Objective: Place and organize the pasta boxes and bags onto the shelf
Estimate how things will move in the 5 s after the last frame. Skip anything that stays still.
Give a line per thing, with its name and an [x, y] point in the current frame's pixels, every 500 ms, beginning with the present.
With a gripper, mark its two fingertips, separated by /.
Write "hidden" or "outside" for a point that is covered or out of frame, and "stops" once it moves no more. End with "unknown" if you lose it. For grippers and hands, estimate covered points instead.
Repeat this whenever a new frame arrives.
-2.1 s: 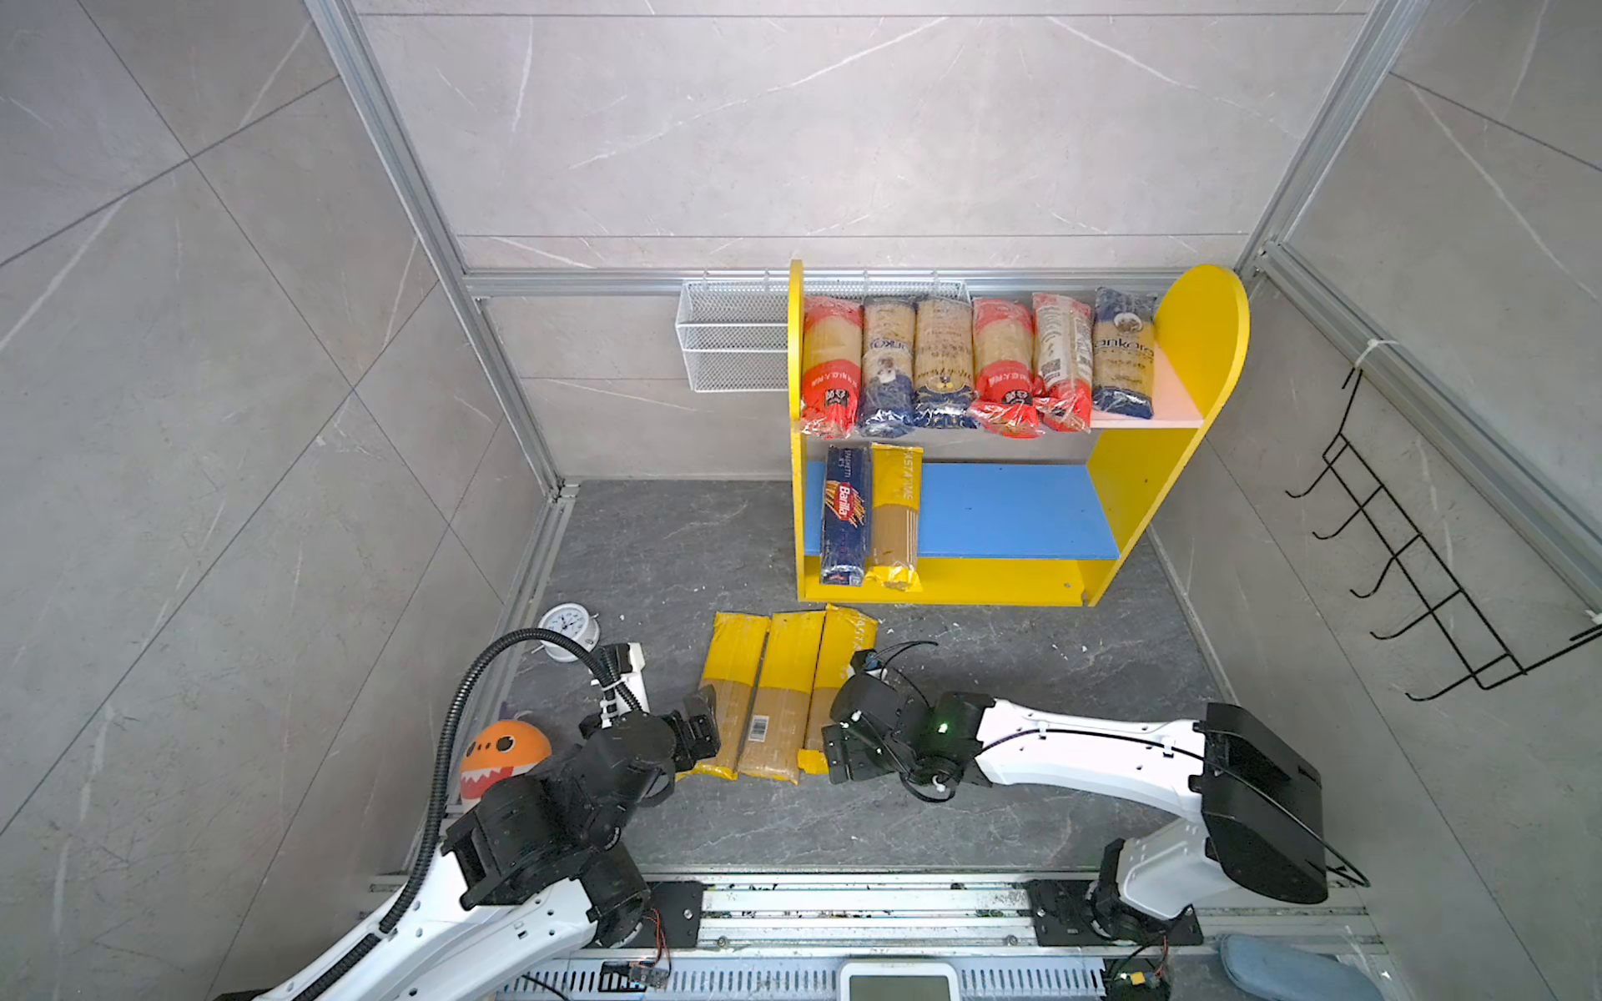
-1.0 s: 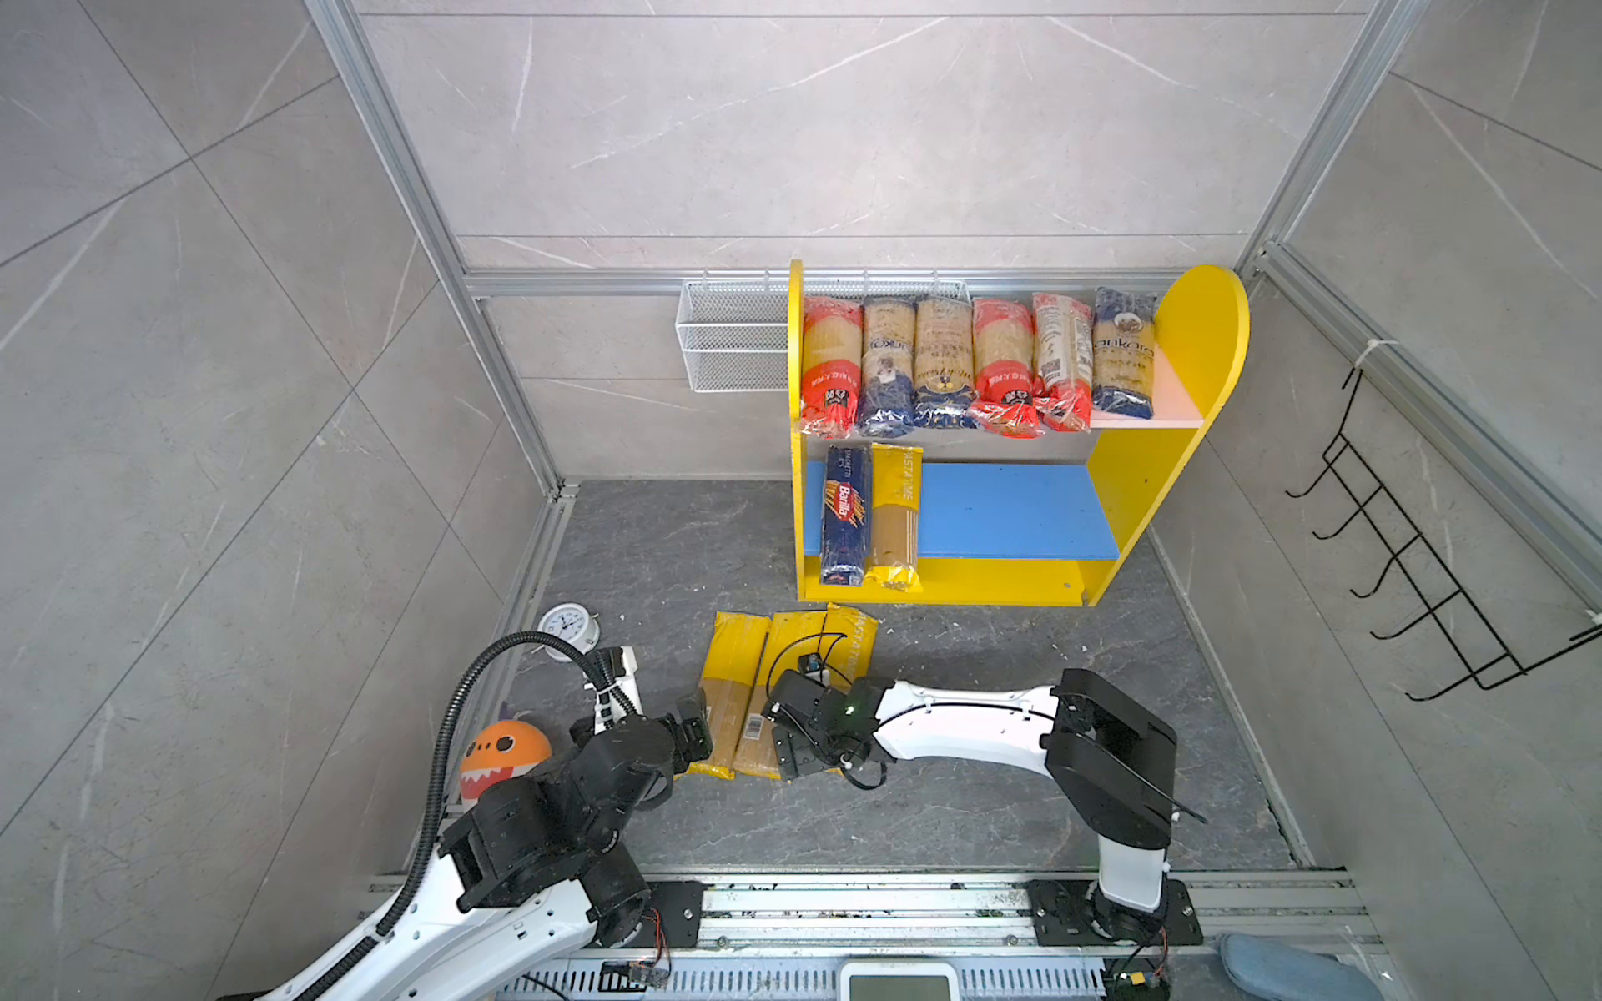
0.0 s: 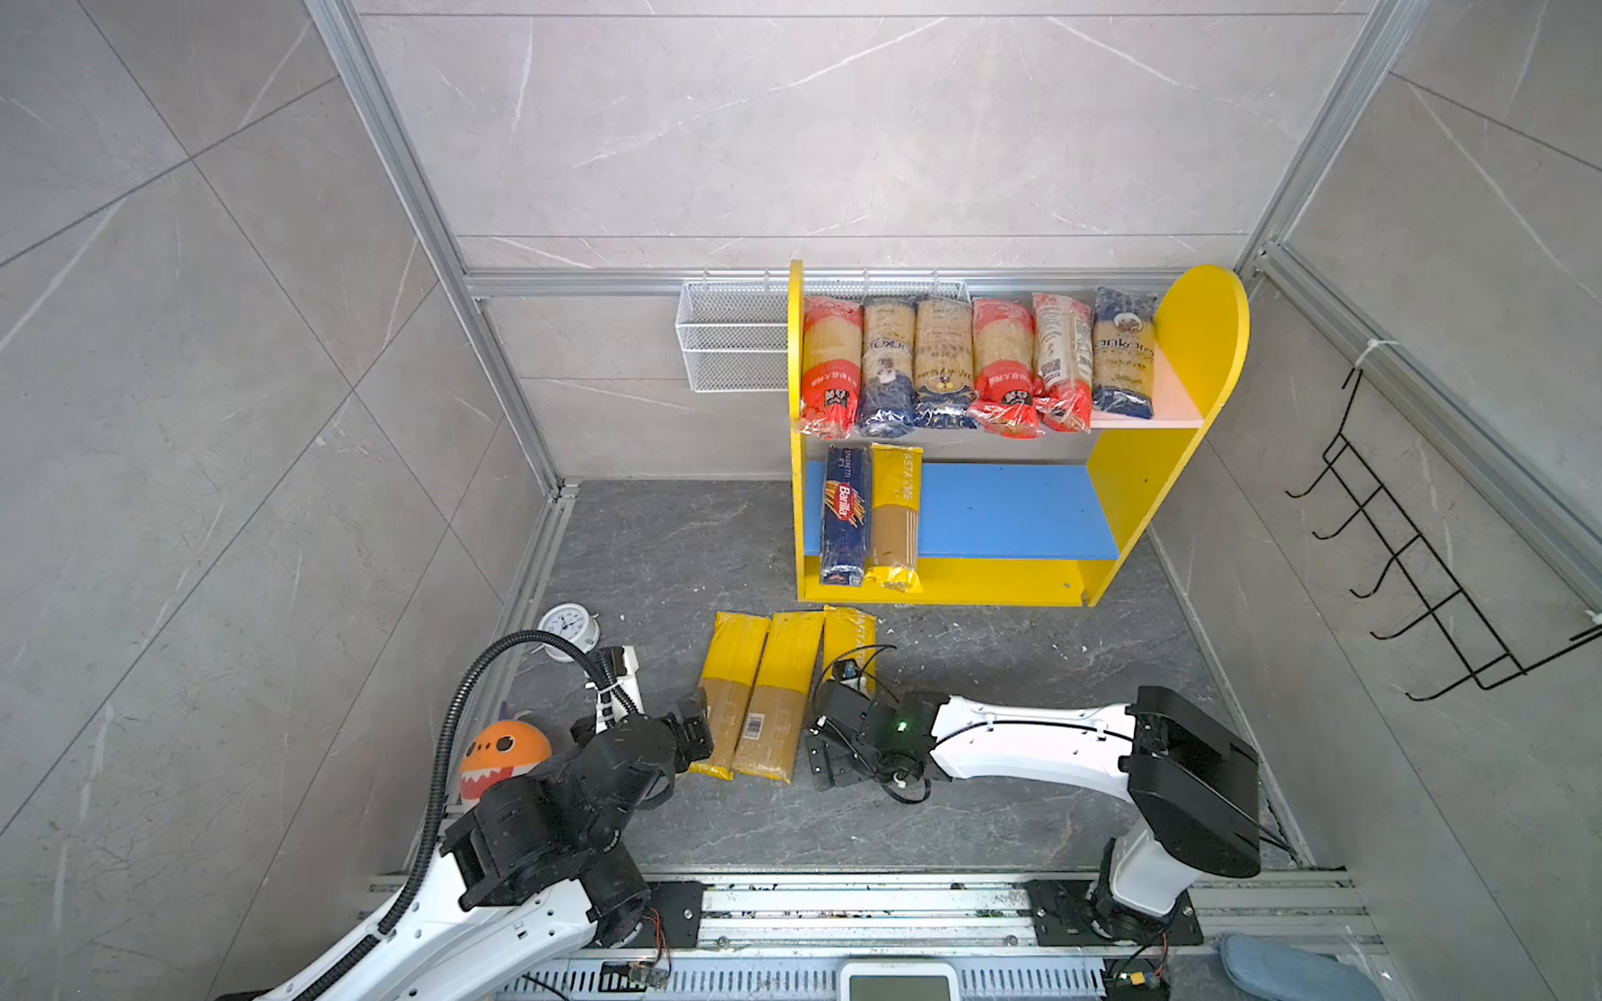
yellow spaghetti bag: [844, 688] [849, 691] [850, 691] [856, 692] [874, 706] [906, 723] [962, 724] [996, 677] [1009, 616] [992, 558] [965, 522]
robot's left gripper: [636, 711]/[704, 694] [637, 711]/[705, 695] [651, 705]/[721, 691] [644, 705]/[712, 689] [638, 703]/[706, 686] [661, 670]/[732, 657] [697, 633]/[769, 626] [735, 599]/[807, 596] [738, 584]/[807, 580] [724, 576]/[791, 569] [711, 572]/[778, 563]
robot's right gripper: [817, 761]/[877, 745] [806, 745]/[867, 730] [820, 751]/[881, 738] [842, 742]/[865, 740] [862, 765]/[886, 762] [906, 779]/[929, 779] [958, 779]/[982, 781] [989, 738]/[1014, 741] [997, 676]/[1023, 679] [976, 594]/[1000, 599] [948, 561]/[970, 565]

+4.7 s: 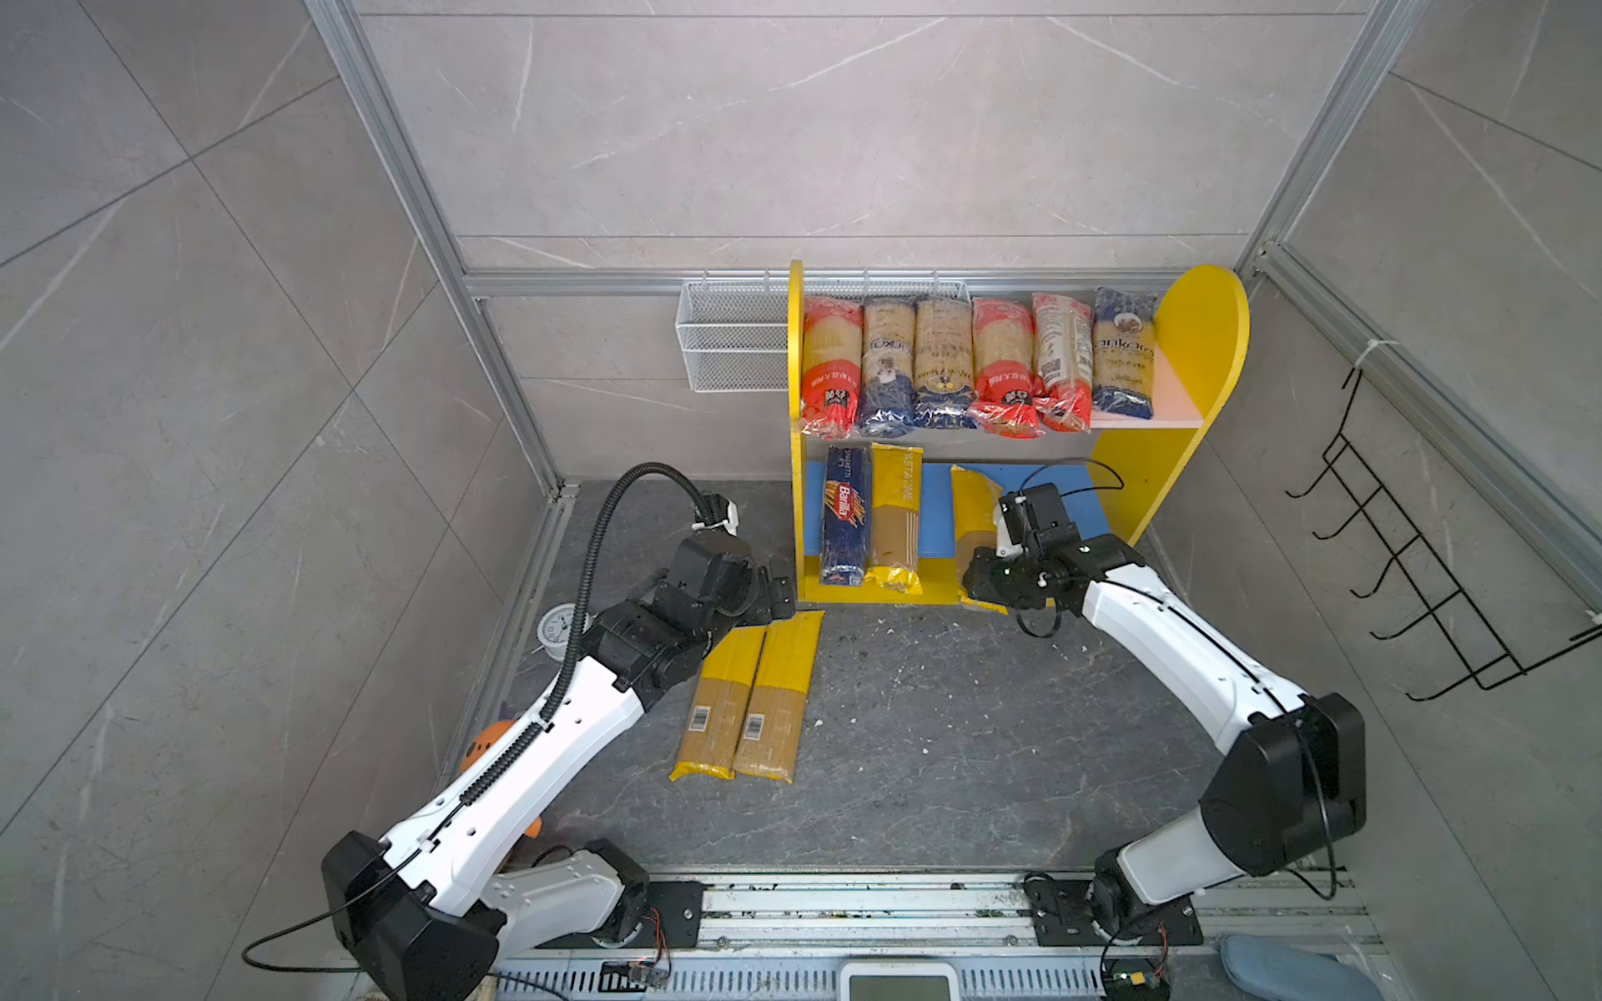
yellow spaghetti bag: [981, 536] [954, 513] stops
robot's left gripper: [718, 574]/[785, 566] [709, 572]/[776, 562] [702, 577]/[768, 567] [698, 582]/[764, 573] [680, 595]/[747, 584] [646, 639]/[711, 624] [618, 678]/[682, 661] [595, 702]/[660, 683] [582, 712]/[649, 692] stops
robot's right gripper: [965, 579]/[988, 584] [942, 553]/[963, 558] [930, 546]/[957, 552] [931, 530]/[975, 540] [944, 581]/[989, 592] [915, 643]/[961, 646] [826, 737]/[888, 724] [754, 751]/[818, 736] [746, 756]/[810, 740] [765, 757]/[829, 743] [774, 750]/[837, 738]

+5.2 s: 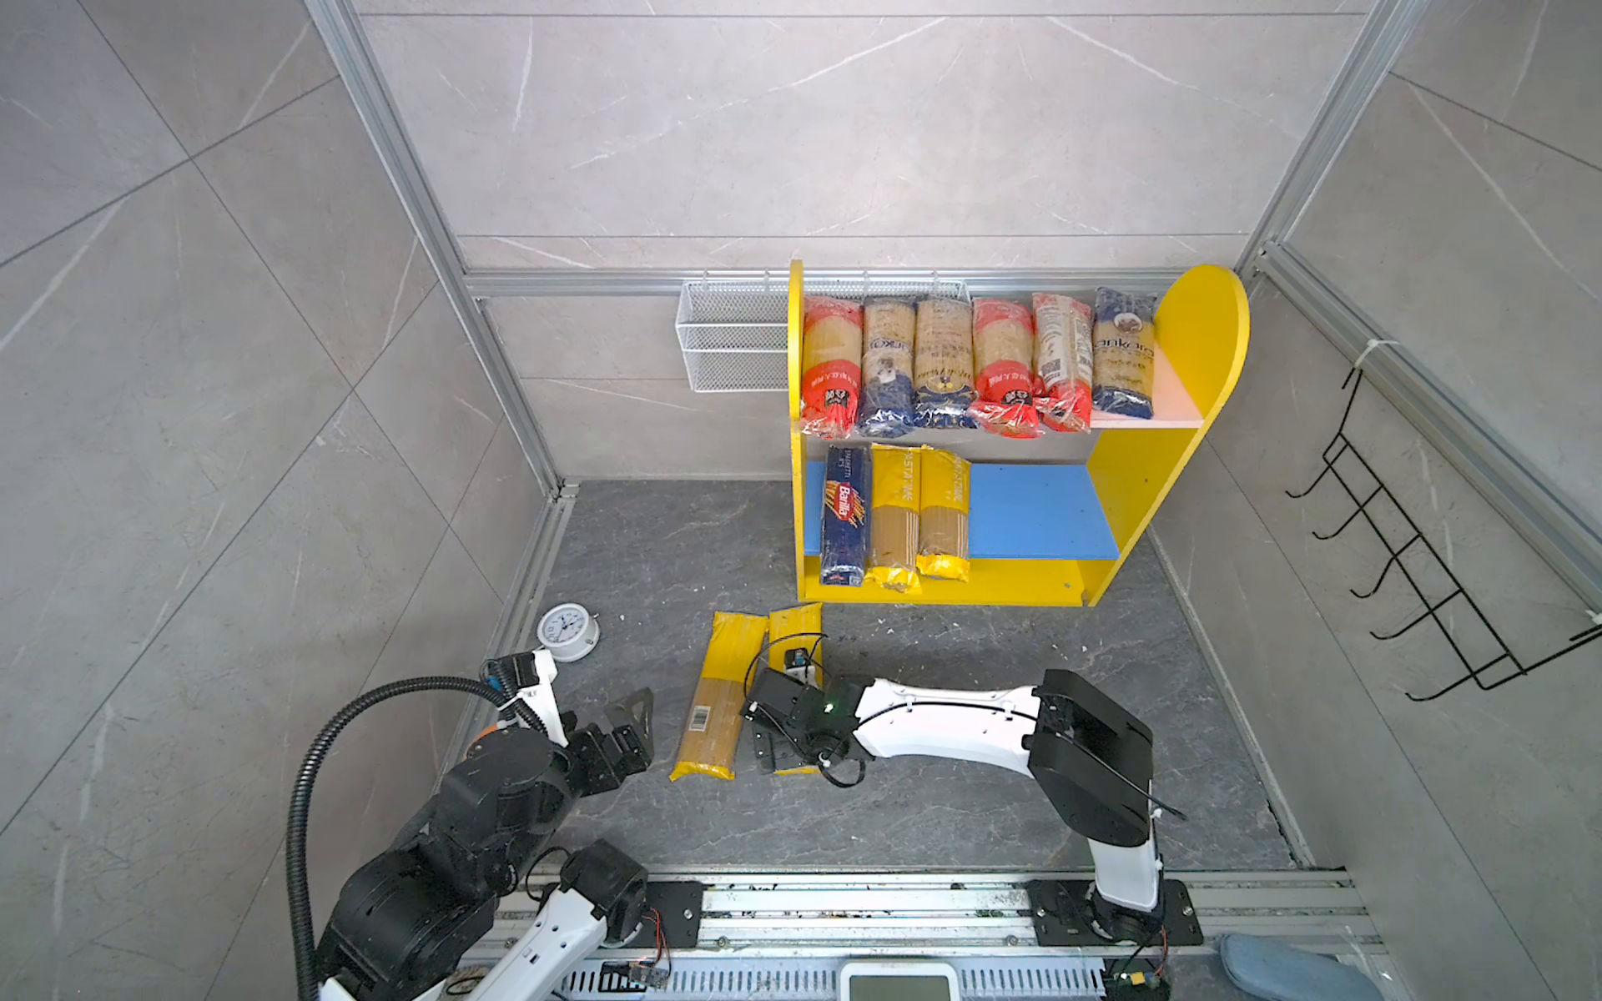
yellow spaghetti bag: [796, 688] [792, 686] [795, 692] [842, 706] [913, 716] [1024, 693] [1068, 630] [1037, 577] [1014, 538] [996, 508] [996, 516]
robot's left gripper: [577, 714]/[645, 694] [580, 712]/[648, 692] [573, 707]/[641, 687] [586, 694]/[654, 673] [646, 671]/[709, 651] [738, 632]/[799, 620] [792, 594]/[858, 593] [793, 576]/[860, 577] [808, 579]/[874, 582] [820, 573]/[887, 579] [823, 573]/[889, 581]
robot's right gripper: [767, 747]/[830, 735] [763, 754]/[825, 740] [787, 749]/[805, 745] [838, 781]/[858, 776] [919, 785]/[940, 780] [1027, 767]/[1052, 766] [1055, 707]/[1081, 709] [1027, 624]/[1050, 628] [988, 577]/[1008, 582] [980, 554]/[998, 559] [972, 533]/[1018, 545]

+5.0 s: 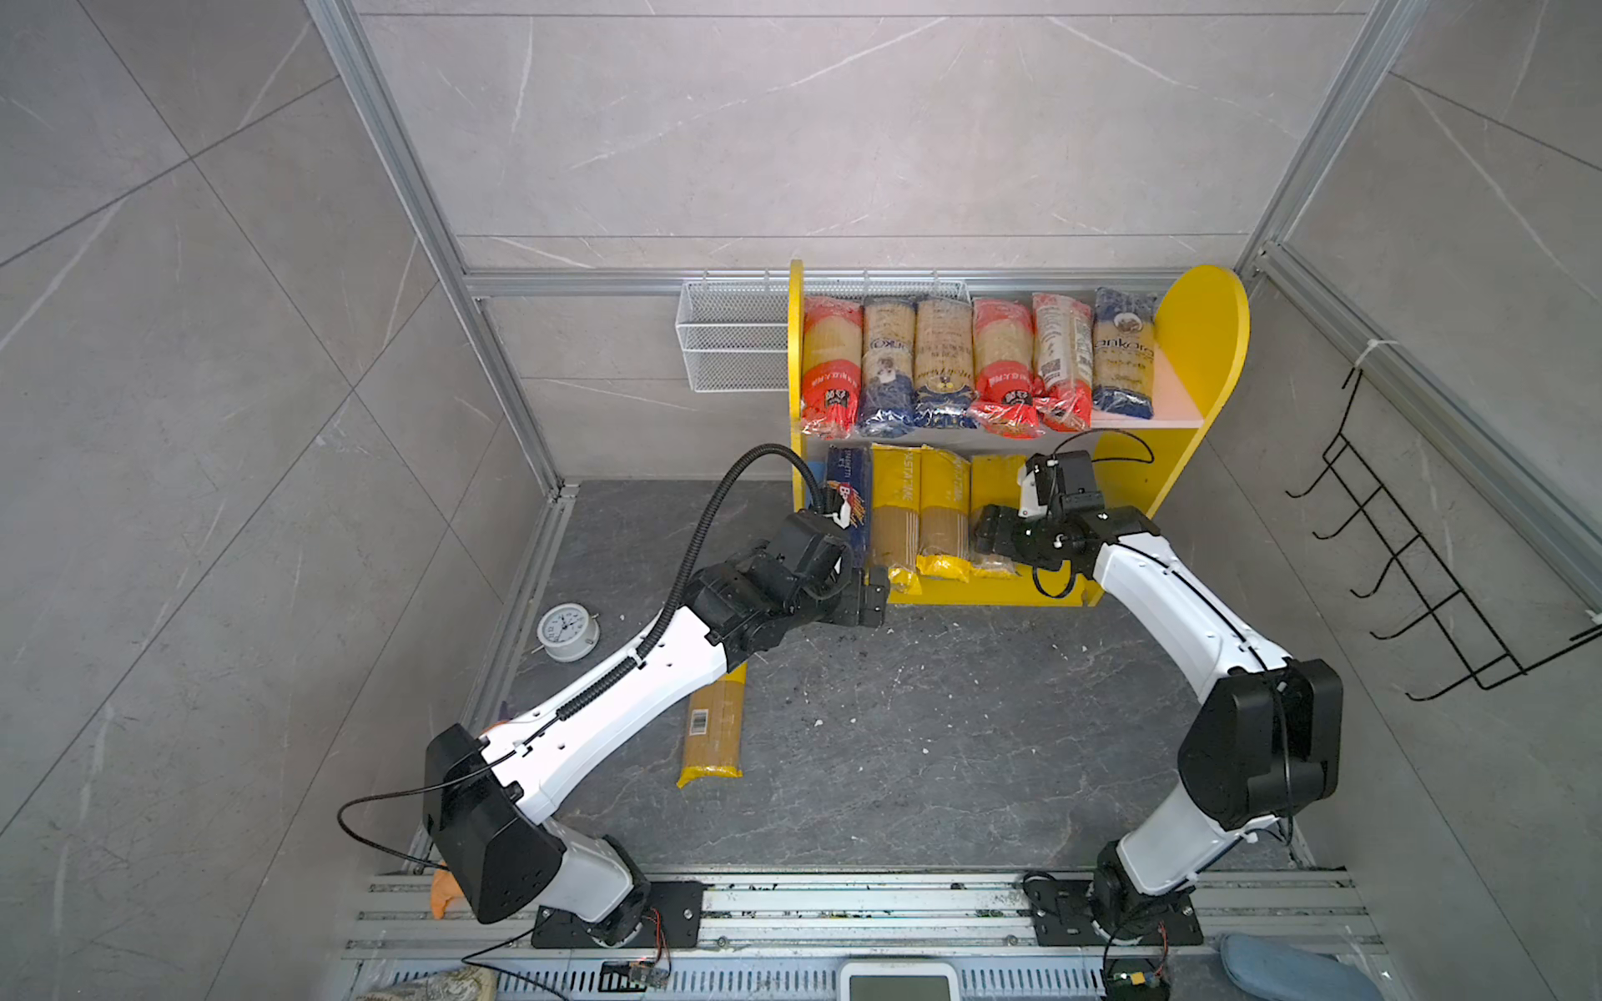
yellow spaghetti bag: [716, 701] [716, 701] [716, 701] [716, 701] [716, 701] [716, 701] [713, 696] [752, 713] [852, 695] [927, 664] [963, 656]
robot's left gripper: [823, 573]/[889, 581] [800, 590]/[867, 596] [707, 638]/[776, 640] [628, 676]/[700, 674] [570, 684]/[646, 677] [554, 691]/[633, 685] [559, 686]/[638, 680] [600, 664]/[677, 664] [720, 613]/[793, 623] [800, 577]/[868, 590] [804, 575]/[872, 588]
robot's right gripper: [972, 533]/[1018, 545] [998, 552]/[1050, 565] [916, 651]/[974, 647] [776, 726]/[838, 707] [698, 730]/[762, 709] [678, 750]/[740, 727] [701, 742]/[723, 733] [754, 769]/[776, 759] [869, 719]/[892, 713] [960, 708]/[984, 704] [983, 707]/[1008, 704]

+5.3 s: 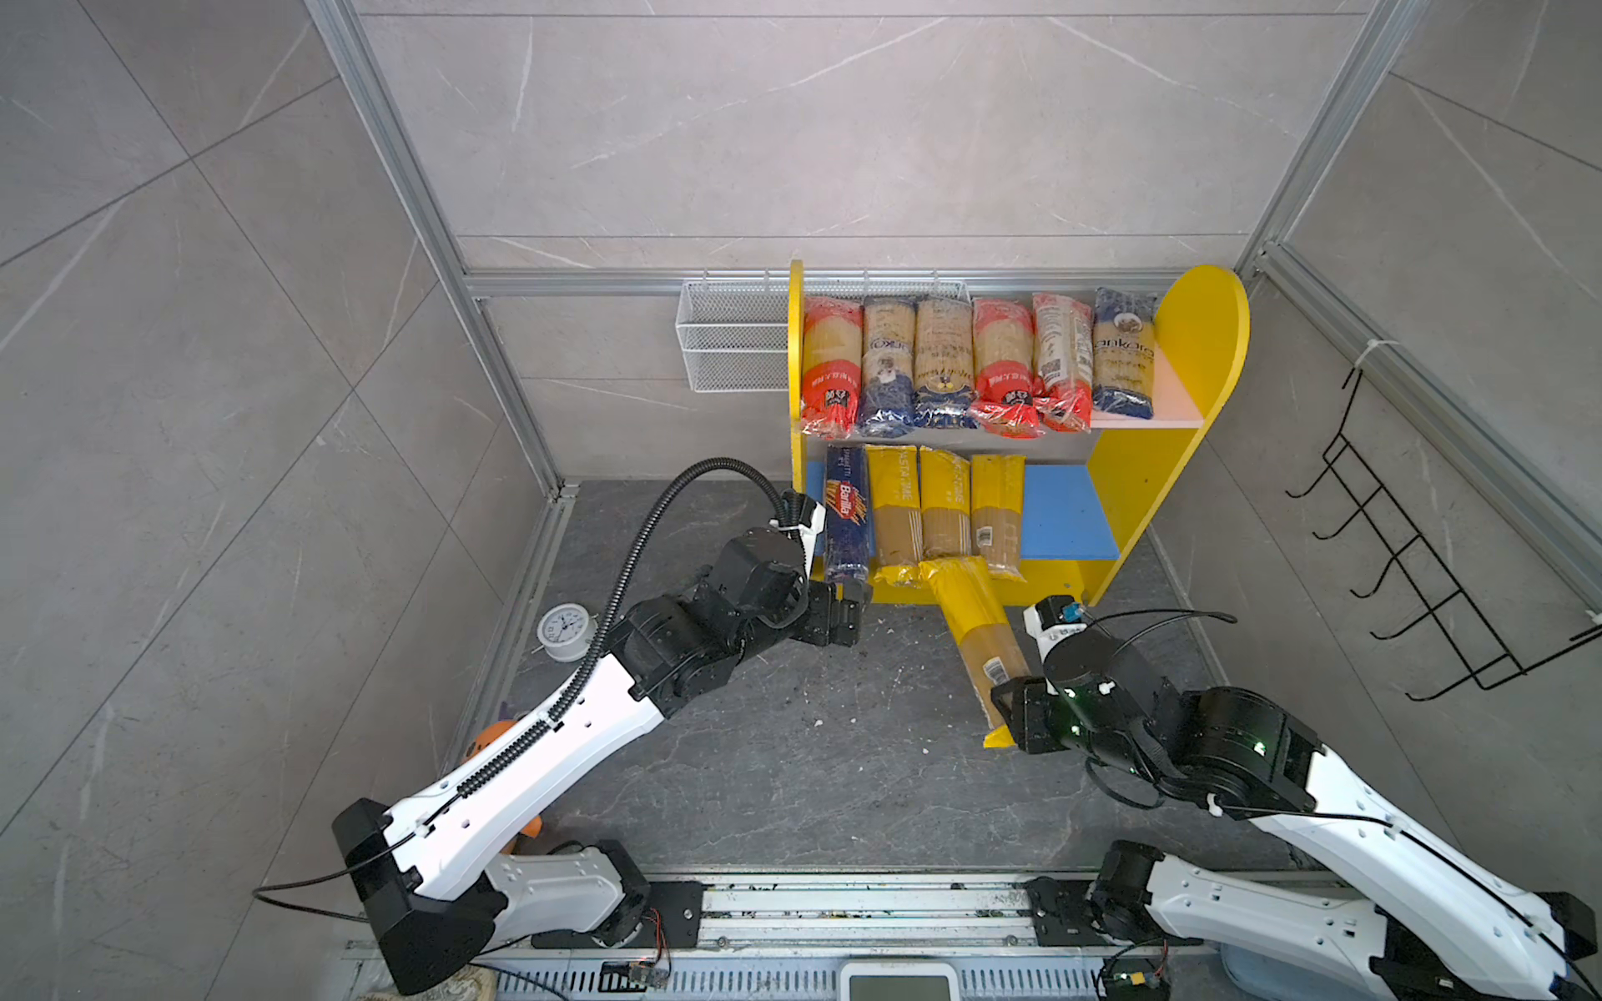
yellow spaghetti bag: [986, 651] [1006, 593] [1032, 550] [1050, 525] [1059, 509] stops
robot's left gripper: [800, 573]/[868, 587] [814, 575]/[881, 590] [863, 550]/[928, 567] [888, 541]/[950, 558] [886, 536]/[947, 552] [885, 537]/[946, 553] [871, 546]/[933, 562] [849, 550]/[912, 566] [800, 568]/[867, 584] [698, 619]/[770, 627] [632, 668]/[707, 662]
robot's right gripper: [994, 693]/[1019, 691] [1002, 637]/[1029, 636] [1027, 575]/[1052, 579] [1033, 554]/[1056, 557] [1044, 532]/[1067, 534] [1055, 519]/[1078, 522] [1047, 523]/[1098, 533] [1050, 526]/[1115, 541] [1054, 549]/[1119, 568] [1006, 595]/[1072, 607] [1004, 642]/[1073, 648]

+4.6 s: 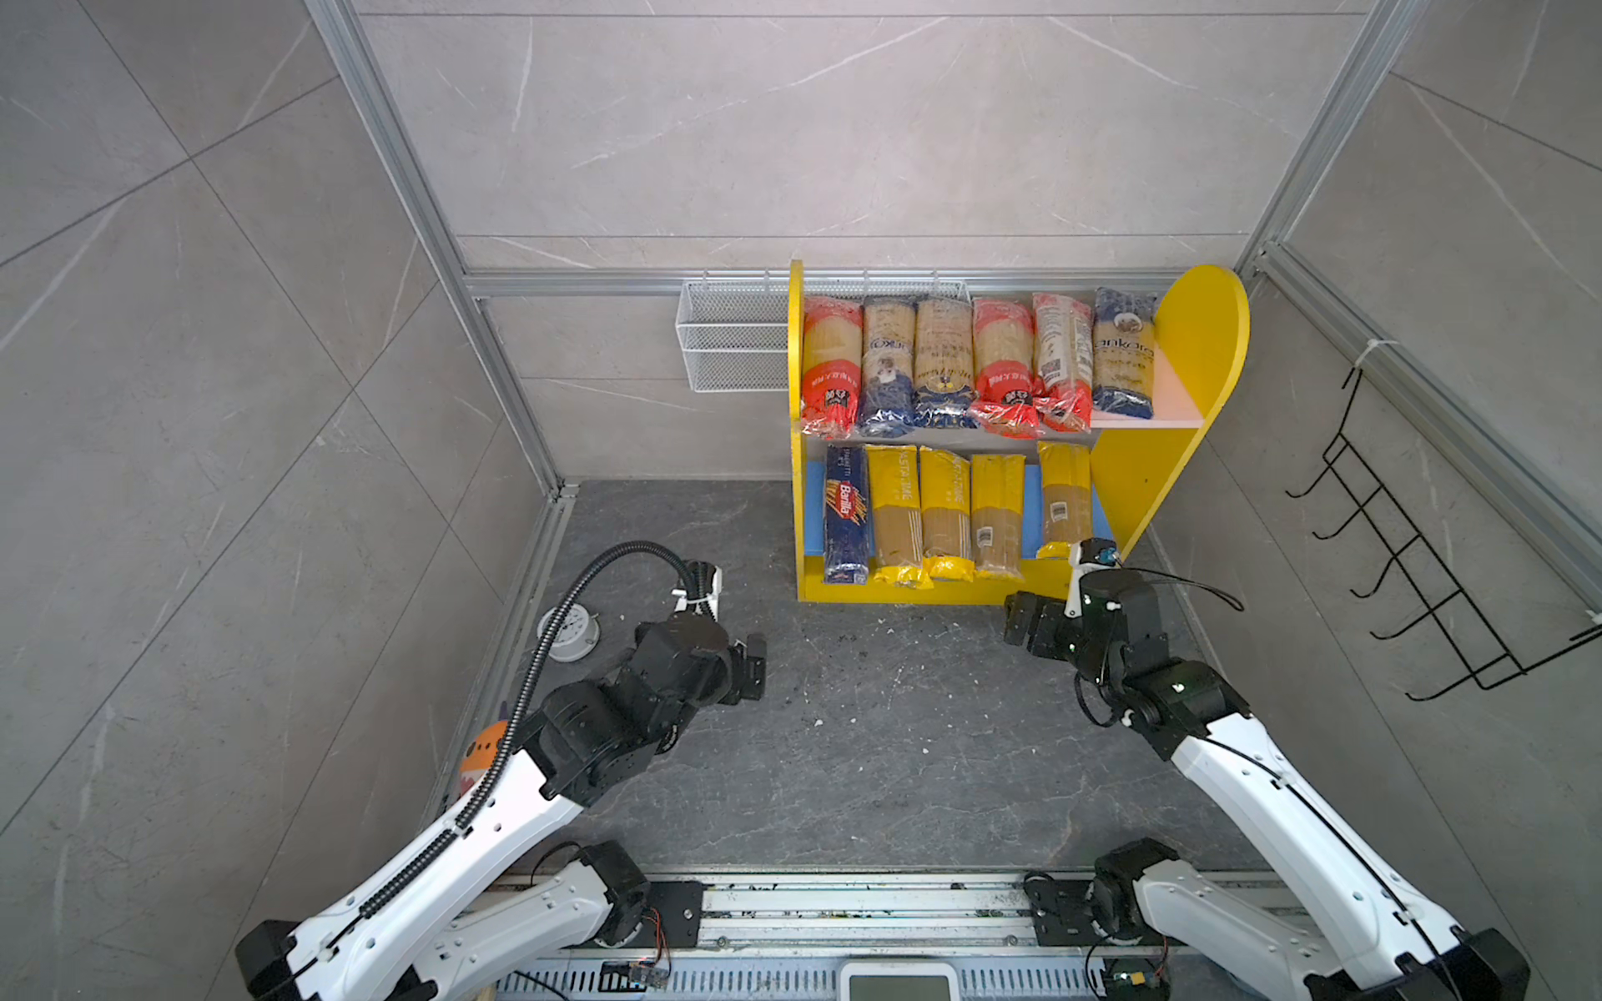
robot's left gripper: [686, 629]/[760, 635] [625, 669]/[700, 660] [627, 676]/[697, 663] [572, 656]/[635, 633] [577, 649]/[639, 628] [593, 635]/[654, 622] [591, 631]/[652, 620] [596, 632]/[656, 622] stops
robot's right gripper: [1007, 601]/[1074, 612] [1002, 652]/[1071, 656] [1004, 646]/[1076, 650] [1045, 608]/[1117, 626] [1040, 609]/[1108, 628] [1042, 611]/[1108, 629] [1033, 613]/[1097, 624] [1023, 611]/[1085, 618] [1019, 611]/[1079, 617] stops

